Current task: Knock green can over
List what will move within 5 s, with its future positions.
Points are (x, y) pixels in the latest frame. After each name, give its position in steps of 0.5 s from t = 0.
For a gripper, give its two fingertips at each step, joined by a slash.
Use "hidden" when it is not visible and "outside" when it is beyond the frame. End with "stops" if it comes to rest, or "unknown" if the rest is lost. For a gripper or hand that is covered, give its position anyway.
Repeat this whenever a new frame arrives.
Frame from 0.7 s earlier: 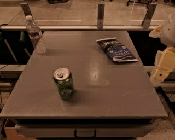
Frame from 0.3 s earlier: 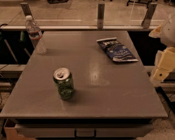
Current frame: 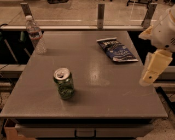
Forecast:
green can: (64, 83) (64, 83) (64, 83) (64, 83) (64, 83) (64, 83) (64, 83) (71, 78) (84, 62) (94, 51) (93, 56)
robot gripper: (143, 83)/(139, 36) (116, 86)/(113, 37) (88, 92)/(87, 43) (75, 93)/(74, 49) (68, 93)/(68, 56) (63, 94)/(65, 65) (59, 94)/(62, 73) (65, 83)/(69, 69) (78, 66)/(82, 53) (88, 57)/(91, 44) (88, 63)/(90, 50)

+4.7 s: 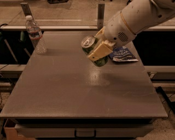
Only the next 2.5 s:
green can: (95, 51) (92, 58) (89, 65) (85, 72) (73, 79) (62, 83)
robot gripper: (89, 57)/(92, 45) (87, 66)/(89, 52) (86, 75)/(87, 60) (83, 82)/(84, 67) (78, 91)/(75, 59) (76, 92)/(76, 59)

